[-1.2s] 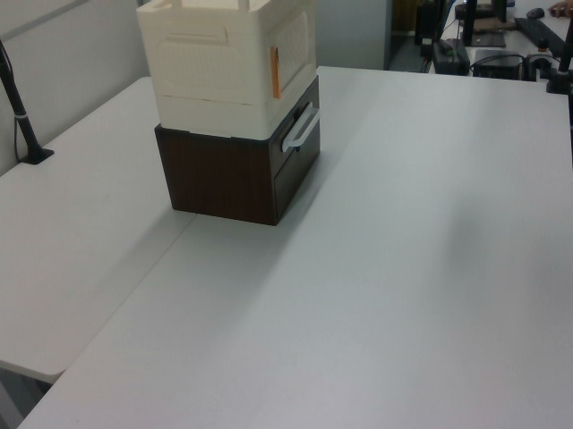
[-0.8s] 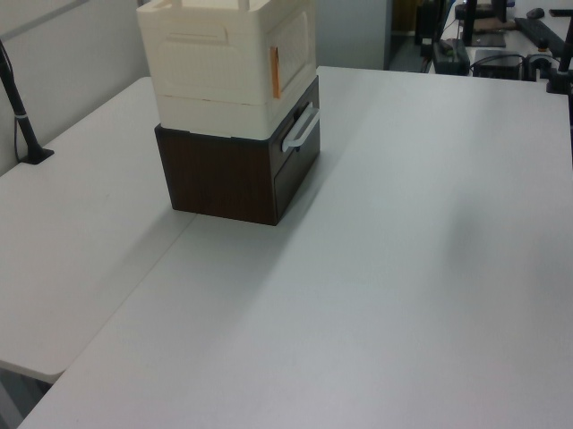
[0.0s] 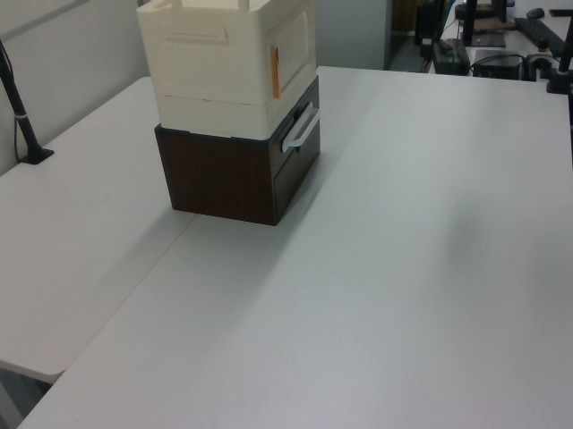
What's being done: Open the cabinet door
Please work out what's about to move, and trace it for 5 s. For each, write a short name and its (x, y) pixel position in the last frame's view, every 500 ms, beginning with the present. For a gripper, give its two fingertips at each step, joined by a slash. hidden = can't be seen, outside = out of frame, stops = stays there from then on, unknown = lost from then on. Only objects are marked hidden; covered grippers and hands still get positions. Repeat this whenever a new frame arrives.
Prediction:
cream cabinet door with orange handle: (290, 50) (290, 50) (290, 50) (290, 50) (290, 50) (290, 50) (289, 50) (292, 50) (296, 50) (313, 50) (344, 43)
black robot gripper: (425, 56)/(428, 38) (422, 59)/(425, 40) (382, 56)/(390, 38) (331, 52)/(344, 34) (297, 52)/(312, 34) (278, 59)/(295, 40) (272, 62)/(282, 49) (278, 62)/(284, 55) (287, 63)/(292, 57) (324, 64)/(327, 57) (380, 50)/(381, 44)

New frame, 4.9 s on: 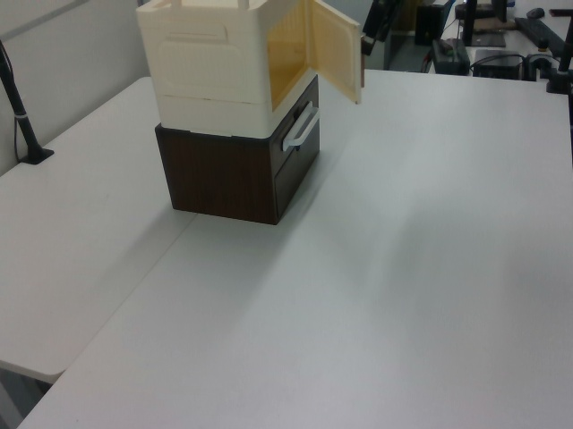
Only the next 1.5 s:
cream cabinet door with orange handle: (337, 46) (363, 34) (369, 27) (367, 24)
black robot gripper: (365, 54)/(367, 48) (415, 40)/(415, 34) (423, 30)/(422, 25) (424, 40)/(425, 25)

